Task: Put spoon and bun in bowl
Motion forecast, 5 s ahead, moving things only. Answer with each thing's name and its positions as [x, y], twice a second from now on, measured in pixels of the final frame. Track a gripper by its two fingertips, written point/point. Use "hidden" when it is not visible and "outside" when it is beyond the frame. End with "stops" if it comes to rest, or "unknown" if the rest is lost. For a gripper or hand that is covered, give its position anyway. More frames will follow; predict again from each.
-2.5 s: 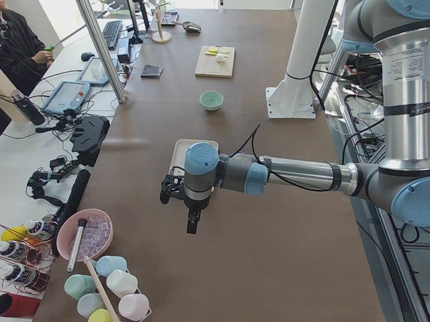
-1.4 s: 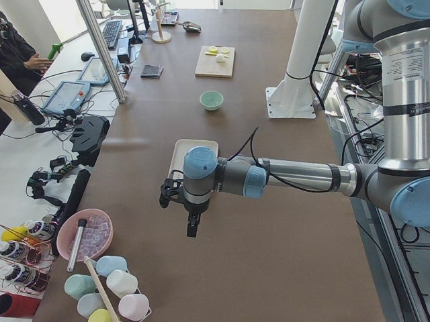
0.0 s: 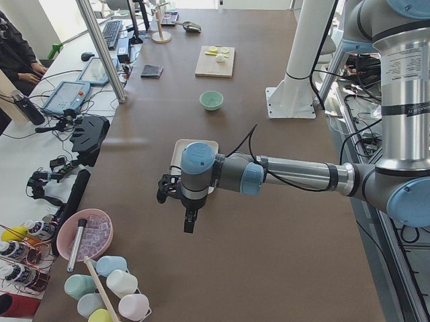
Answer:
white spoon: hidden hidden hidden [202, 157] [202, 157] [202, 157] [201, 156] [201, 154] [198, 139] [195, 120] [193, 104]
robot's left gripper: [190, 229]/[195, 205] [174, 199]/[183, 179] [166, 165]/[178, 148] [175, 149]/[182, 134] [187, 151]/[192, 137] [194, 159]/[199, 145] [196, 161]/[201, 149] [198, 159]/[199, 156] [190, 141]/[191, 139] [186, 117]/[186, 115] [191, 107]/[191, 104]
robot's right gripper: [223, 7]/[223, 2] [220, 5]/[220, 0] [217, 6]/[217, 2] [217, 8]/[216, 4] [215, 14]/[215, 11] [212, 18]/[212, 15] [211, 19]/[210, 16] [210, 20]/[210, 17] [211, 24]/[210, 20] [212, 35]/[212, 30] [214, 52]/[215, 45]

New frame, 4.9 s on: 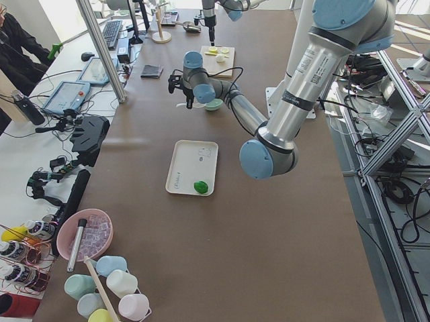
white spoon: [192, 105] [194, 101] [195, 97] [198, 94] [202, 93] [206, 94] [207, 98] hidden hidden hidden [206, 101]
white bun: [220, 58] [220, 58] [220, 58] [219, 57] [218, 53] hidden hidden hidden hidden [206, 77] [209, 86]
robot's left gripper: [190, 109]/[190, 106] [193, 101]/[193, 98] [193, 99]/[193, 96] [193, 98]/[193, 95] [198, 95]/[198, 93] [204, 97]/[204, 94] [207, 98]/[207, 95] [200, 100]/[201, 88] [183, 109]/[187, 97] [169, 129]/[175, 117] [165, 138]/[171, 125]
robot's right gripper: [214, 47]/[214, 41] [216, 60]/[216, 53] [219, 61]/[219, 55] [221, 60]/[221, 58] [219, 54]/[219, 53] [215, 54]/[215, 53] [214, 55]/[214, 54] [214, 58]/[214, 57] [210, 68]/[210, 67] [206, 79]/[206, 79] [211, 90]/[211, 89]

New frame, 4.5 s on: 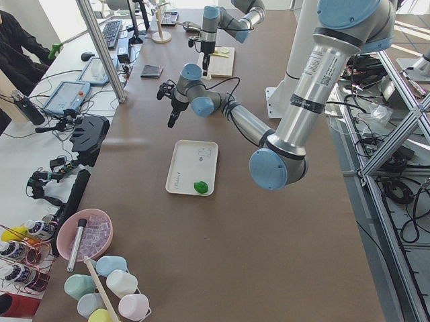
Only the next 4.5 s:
white bun: [206, 76] [209, 85] [212, 94] [214, 102] stops
robot's left gripper: [170, 128]/[176, 115] [165, 137]/[171, 124] [166, 141]/[172, 128] [169, 149]/[175, 134] [162, 163]/[170, 147] [149, 182]/[160, 165] [157, 194]/[167, 174] [167, 203]/[175, 182] [174, 217]/[180, 195] [179, 223]/[184, 200]
robot's right gripper: [206, 78]/[206, 77] [211, 89]/[211, 88] [210, 94]/[212, 90] [208, 91]/[211, 84] [206, 76]/[208, 69] [198, 42]/[199, 36] [202, 22]/[202, 17] [209, 14]/[208, 8] [214, 10]/[213, 5] [218, 10]/[217, 5]

